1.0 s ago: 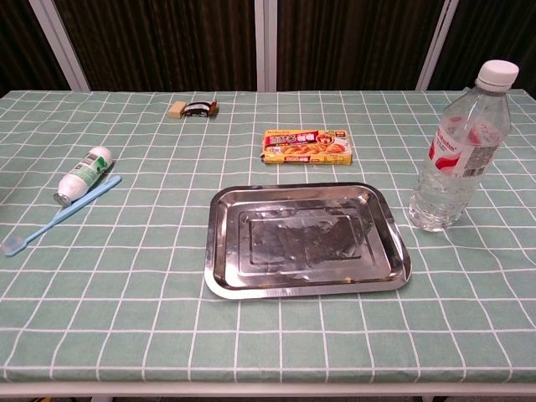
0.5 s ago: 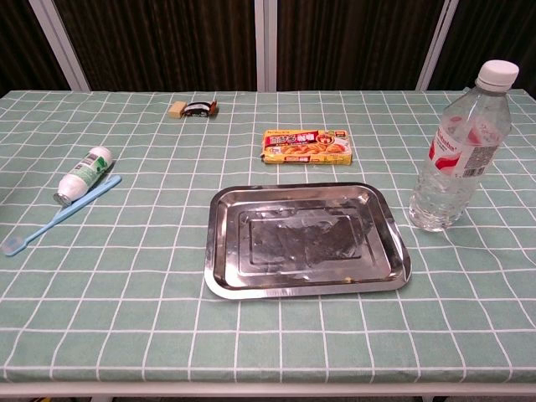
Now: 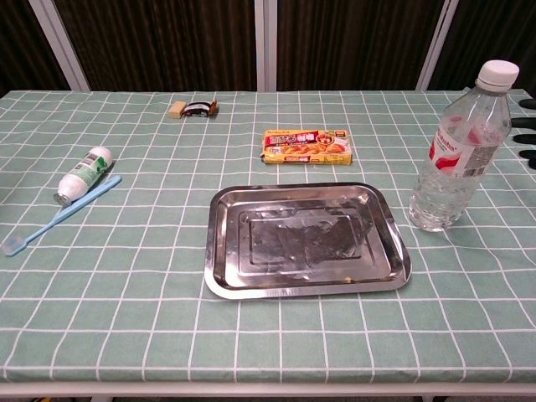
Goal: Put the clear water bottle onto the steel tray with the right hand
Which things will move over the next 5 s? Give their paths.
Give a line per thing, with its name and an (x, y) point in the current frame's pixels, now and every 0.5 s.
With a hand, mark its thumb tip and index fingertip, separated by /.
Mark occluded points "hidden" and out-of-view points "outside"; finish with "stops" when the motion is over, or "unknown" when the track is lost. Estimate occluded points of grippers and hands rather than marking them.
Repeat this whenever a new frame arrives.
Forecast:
clear water bottle: (461, 152) (453, 152) (435, 57) (454, 46) (432, 63) (465, 72) (480, 44) (465, 44) (502, 40) (522, 50) (328, 137)
right robot hand: (529, 164)/(518, 103) (420, 186)/(404, 129) (394, 65)/(394, 38) (409, 57)/(417, 33) (381, 71)/(391, 44) (418, 88)/(428, 58) (433, 61)/(443, 37) (416, 59)/(427, 33) (451, 57)/(461, 28) (473, 66)/(484, 37) (286, 162)/(294, 126)

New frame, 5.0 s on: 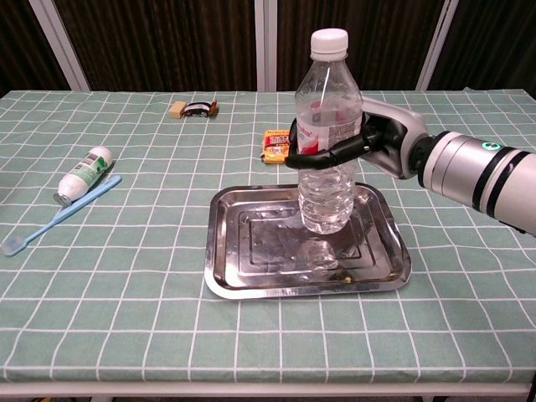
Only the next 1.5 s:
clear water bottle: (328, 137) (327, 162) (344, 175) (346, 176)
right robot hand: (286, 162)/(294, 126) (292, 198)/(291, 151) (391, 179)/(362, 90) outside

